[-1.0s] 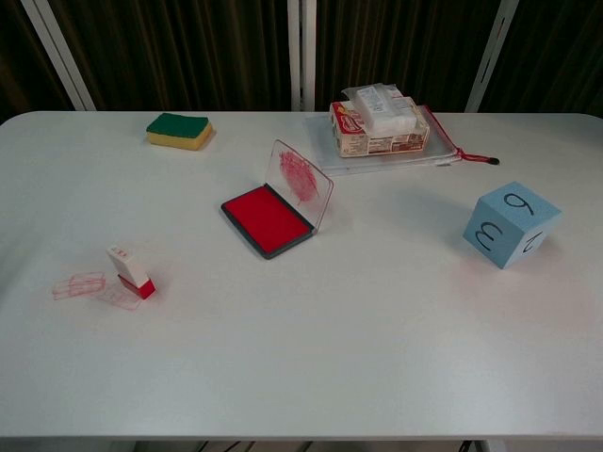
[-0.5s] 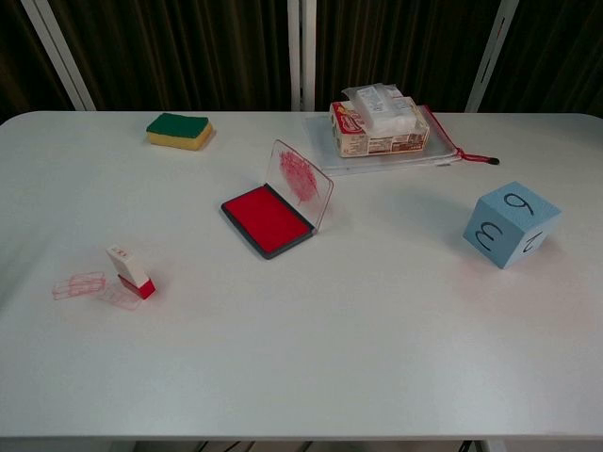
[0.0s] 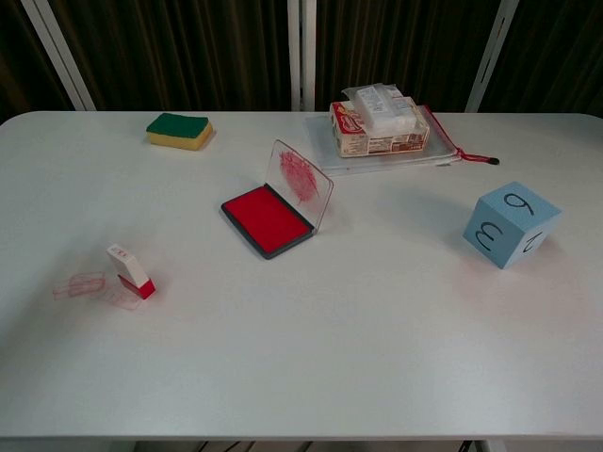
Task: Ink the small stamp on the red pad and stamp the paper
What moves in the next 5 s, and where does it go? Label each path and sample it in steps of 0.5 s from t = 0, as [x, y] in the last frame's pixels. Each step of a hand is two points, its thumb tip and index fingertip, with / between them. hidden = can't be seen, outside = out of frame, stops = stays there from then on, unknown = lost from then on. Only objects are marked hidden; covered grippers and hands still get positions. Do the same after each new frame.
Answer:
small white and red stamp: [131, 272] [131, 272] [131, 272] [131, 272] [129, 273] [141, 258] [202, 203] [275, 194] [274, 200] [256, 191] [162, 174]
silver and black robot hand: outside [76, 273]/[145, 190] [117, 289]/[166, 231] [125, 283]/[142, 251] [127, 279]/[128, 254] [142, 264]/[134, 241] [205, 207]/[197, 183] [281, 196]/[275, 174] [280, 203]/[273, 182] [262, 193]/[255, 171] [168, 174]/[161, 150]

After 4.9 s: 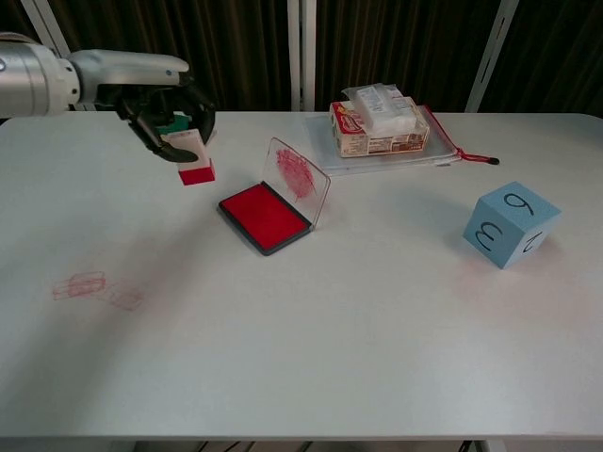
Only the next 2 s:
small white and red stamp: [190, 157] [50, 241] [57, 257] stops
silver and black robot hand: [196, 157]/[191, 133] [54, 243]/[41, 220] [60, 258]/[51, 234] [58, 251]/[60, 231] [51, 249]/[58, 235]

